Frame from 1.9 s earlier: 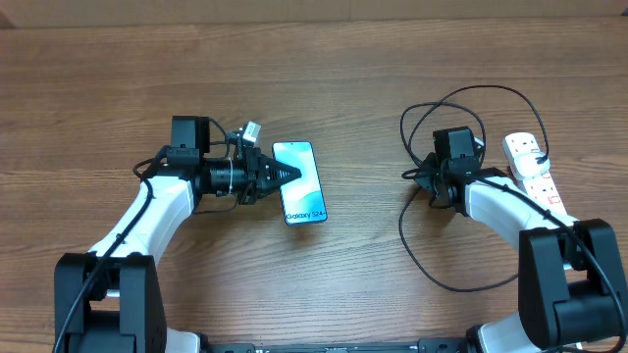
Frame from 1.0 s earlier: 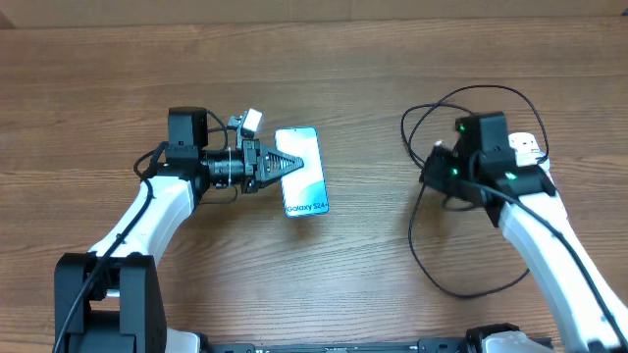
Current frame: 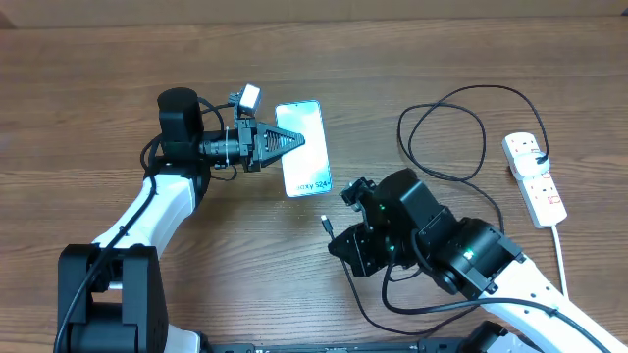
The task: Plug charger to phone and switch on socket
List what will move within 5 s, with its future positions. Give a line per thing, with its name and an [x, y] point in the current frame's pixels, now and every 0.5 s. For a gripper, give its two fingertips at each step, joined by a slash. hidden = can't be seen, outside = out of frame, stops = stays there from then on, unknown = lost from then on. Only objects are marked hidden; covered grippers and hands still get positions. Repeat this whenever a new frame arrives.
robot's right gripper: [333, 247]/[333, 247] [320, 230]/[320, 230] [316, 230]/[316, 230] [316, 229]/[316, 229] [316, 228]/[316, 228] [317, 227]/[317, 227] [316, 225]/[316, 225] [315, 225]/[315, 225] [310, 221]/[310, 221] [306, 224]/[323, 220] [311, 210]/[330, 206]

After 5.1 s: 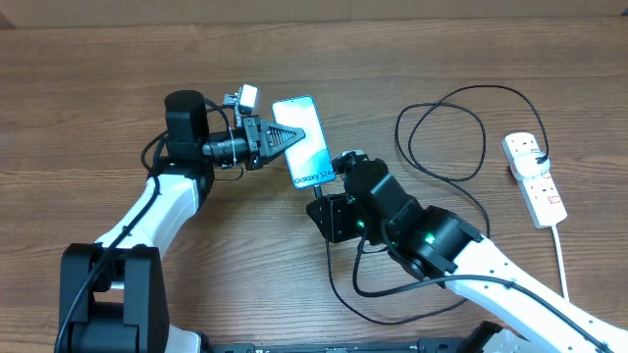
Galaxy smartphone: [303, 141] [307, 141] [310, 140] [313, 139] [323, 153] [324, 186] [307, 187] [308, 193] [310, 196] stops
robot's left gripper: [302, 136]/[302, 136] [307, 137]/[307, 137] [311, 136]/[311, 136] [315, 140]/[315, 140] [327, 152]/[327, 152] [347, 200]/[347, 200] [298, 181]/[299, 181] [311, 194]/[314, 194] [304, 197]/[311, 194] [294, 193]/[303, 188] [261, 195]/[273, 187]
robot's right gripper: [311, 209]/[329, 205] [322, 203]/[322, 203] [319, 202]/[319, 202] [318, 200]/[319, 200] [301, 211]/[338, 204] [372, 238]/[422, 240] [377, 234]/[427, 241] [370, 235]/[421, 242] [367, 235]/[418, 243] [366, 234]/[417, 242] [372, 224]/[399, 229]

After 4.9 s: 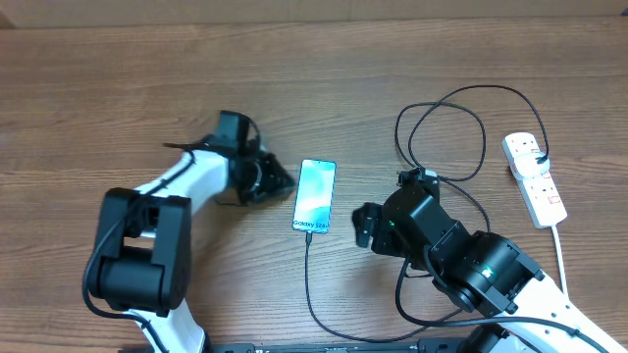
robot's left gripper: [281, 192]/[290, 186] [182, 153]/[201, 143] [140, 203]/[179, 186] [131, 215]/[186, 188] [132, 218]/[187, 191] [133, 221]/[187, 194] [133, 223]/[188, 196] [133, 224]/[188, 197] [134, 229]/[189, 202] [134, 229]/[189, 202] [126, 233]/[182, 204]
robot's right gripper: [358, 217]/[401, 224] [458, 243]/[458, 243] [546, 213]/[546, 213] [570, 170]/[570, 170] [559, 176]/[559, 176] [547, 176]/[547, 176] [549, 175]/[549, 175] [549, 175]/[549, 175] [548, 175]/[548, 175] [544, 178]/[544, 178] [539, 181]/[539, 181]

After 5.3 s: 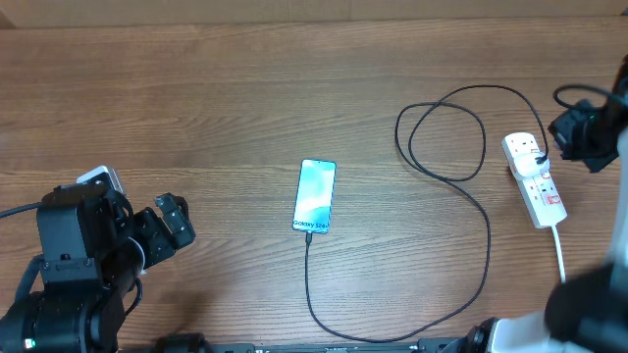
robot's right gripper: [559, 141]/[559, 141] [551, 186]/[551, 186] [538, 236]/[538, 236] [512, 277]/[536, 286] [503, 294]/[562, 310] [538, 234]/[607, 246] [482, 198]/[542, 189] [460, 194]/[512, 183] [449, 198]/[496, 194] stops

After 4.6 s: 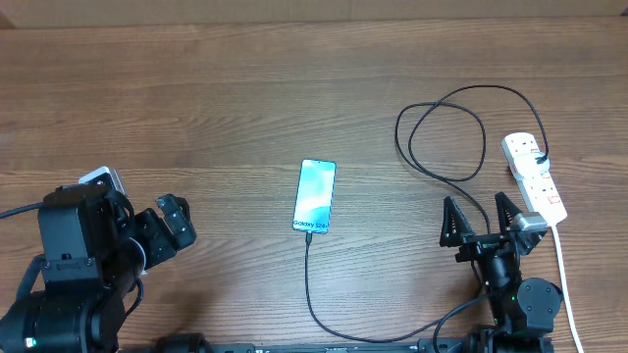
robot's left gripper: [126, 235]/[182, 206] [126, 235]/[182, 206] [126, 235]/[182, 206] [128, 234]/[183, 205] [137, 281]/[191, 255] [145, 296]/[197, 273] [143, 286]/[196, 266] [127, 205]/[187, 201] [165, 201]/[215, 200] [177, 208]/[224, 205] [173, 208]/[221, 205]

